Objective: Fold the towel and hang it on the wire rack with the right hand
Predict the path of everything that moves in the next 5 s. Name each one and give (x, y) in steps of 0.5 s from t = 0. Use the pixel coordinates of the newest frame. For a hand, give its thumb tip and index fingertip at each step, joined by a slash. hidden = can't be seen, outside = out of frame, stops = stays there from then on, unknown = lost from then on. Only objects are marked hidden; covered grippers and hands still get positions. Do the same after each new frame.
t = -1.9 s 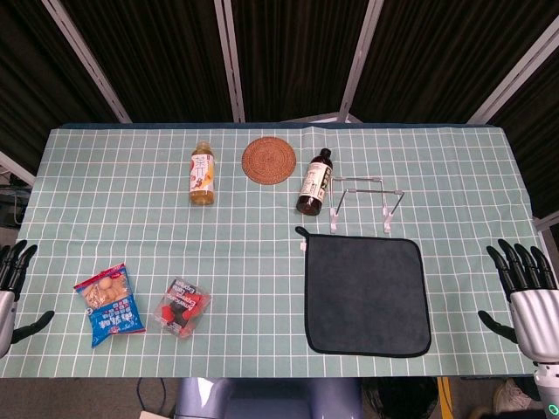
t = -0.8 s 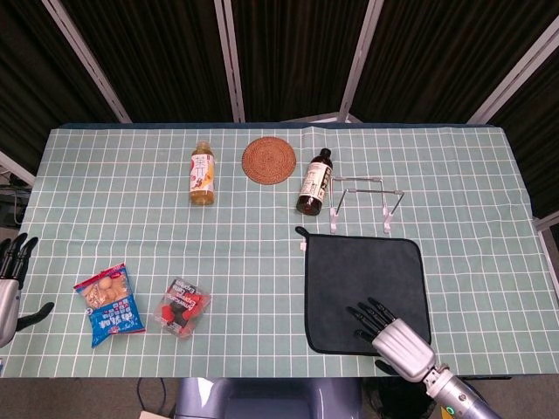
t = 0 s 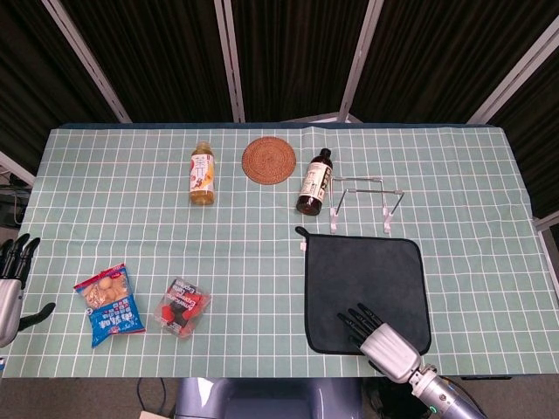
grey and blue towel: (366, 295) (366, 295) (366, 295) (366, 295) (366, 295) (367, 296) (366, 296) (364, 289) (365, 277) (365, 270) (365, 266)
right robot hand: (368, 360)/(350, 338) (367, 356)/(350, 339) (366, 351)/(352, 336) (365, 347)/(353, 334) (365, 345)/(355, 334) (364, 342)/(356, 334) (363, 337)/(356, 329) (361, 311)/(355, 303) (359, 272)/(355, 263) (355, 252)/(351, 243) (353, 240)/(350, 231)

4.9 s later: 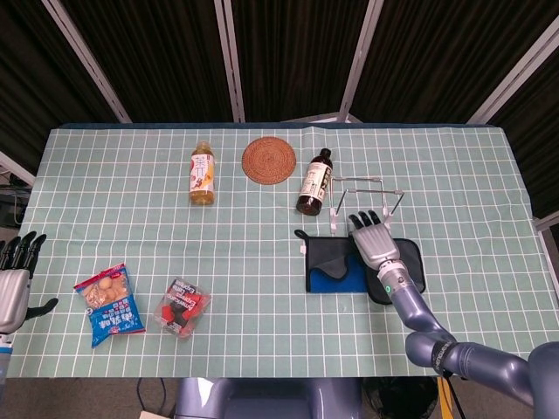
right robot hand: (353, 241)/(349, 232) (354, 237)/(351, 227) (353, 235)/(350, 223) (357, 238)/(352, 223) (371, 259)/(362, 240) (394, 302)/(375, 272) (380, 296)/(369, 282) (376, 292)/(368, 280) (385, 297)/(377, 284) (383, 292)/(375, 282) (385, 286)/(378, 276)

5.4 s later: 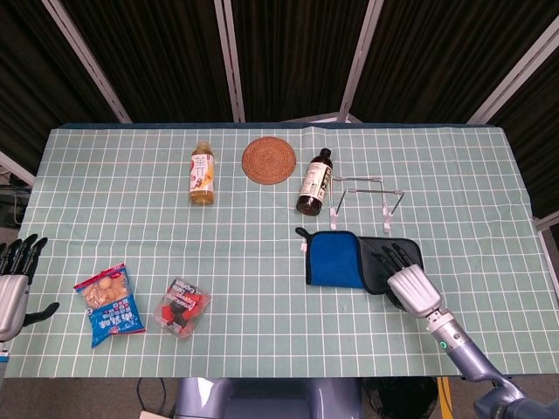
right robot hand: (386, 280)/(380, 271) (397, 259)/(398, 249) (407, 247)/(410, 234) (407, 248)/(415, 216) (383, 253)/(381, 202) (337, 257)/(315, 221) (307, 257)/(293, 240) (307, 273)/(292, 265) (307, 277)/(292, 266) (307, 278)/(295, 267) (307, 277)/(298, 266)

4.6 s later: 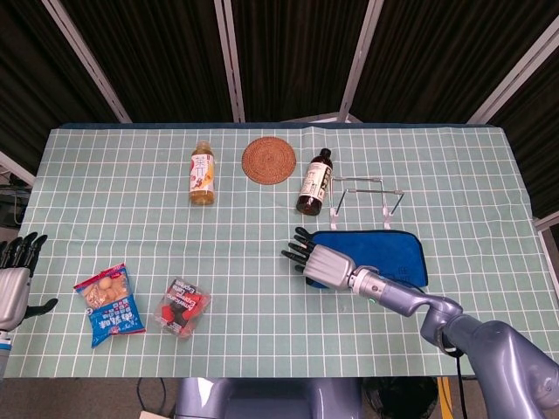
grey and blue towel: (366, 259) (366, 259) (366, 259) (367, 259) (369, 259) (365, 259) (357, 254) (360, 239) (376, 228) (361, 223) (363, 218)
left robot hand: (57, 299)/(46, 236) (57, 299)/(47, 236) (58, 300)/(48, 236) (59, 300)/(49, 236) (59, 300)/(50, 236) (59, 301)/(50, 236) (58, 302)/(47, 236) (55, 305)/(41, 238) (52, 308)/(35, 240) (48, 305)/(31, 237) (48, 304)/(30, 236)
right robot hand: (307, 278)/(295, 267) (307, 277)/(298, 266) (308, 277)/(302, 266) (310, 276)/(306, 266) (313, 276)/(308, 265) (317, 264)/(313, 253) (333, 237)/(329, 228) (366, 217)/(361, 211) (392, 206)/(390, 199) (383, 204)/(381, 196) (388, 195)/(385, 186)

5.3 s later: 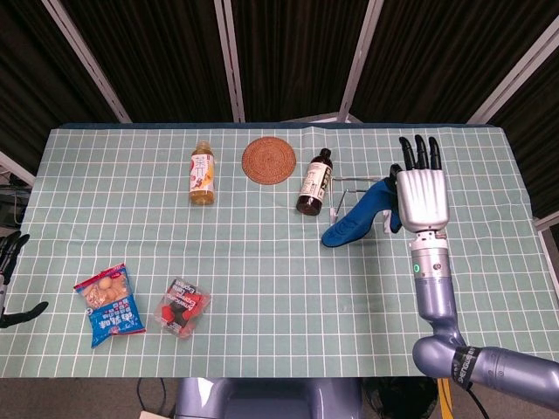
grey and blue towel: (364, 214) (375, 223) (376, 233) (369, 213) (368, 201) (365, 192) (365, 188) (365, 187) (367, 188) (373, 196) (370, 207)
left robot hand: (47, 303)/(29, 235) (47, 303)/(29, 234) (45, 303)/(26, 234) (40, 298)/(20, 231) (43, 298)/(24, 230) (43, 297)/(25, 230) (45, 295)/(26, 230) (46, 295)/(28, 231) (47, 295)/(31, 231) (50, 295)/(36, 232) (53, 295)/(41, 232)
right robot hand: (391, 189)/(388, 180) (394, 198)/(391, 189) (389, 202)/(386, 194) (389, 172)/(386, 164) (390, 159)/(386, 152) (382, 151)/(378, 144) (375, 146)/(370, 138) (374, 145)/(369, 136) (379, 149)/(375, 126) (395, 152)/(382, 94) (407, 148)/(390, 94)

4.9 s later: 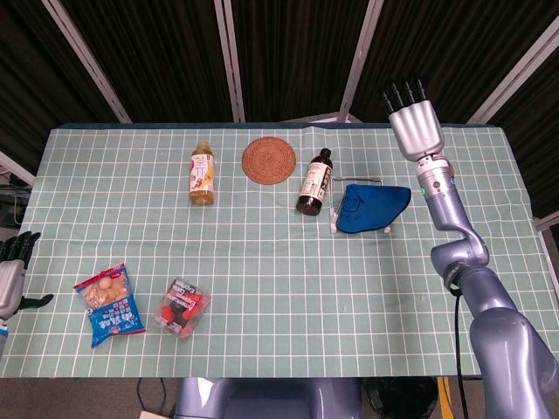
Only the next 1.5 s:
left robot hand: (52, 296)/(40, 233) (55, 292)/(43, 230) (62, 291)/(50, 227) (67, 293)/(56, 229)
right robot hand: (404, 148)/(384, 94) (414, 147)/(404, 94) (425, 192)/(432, 132) (441, 235)/(454, 168)

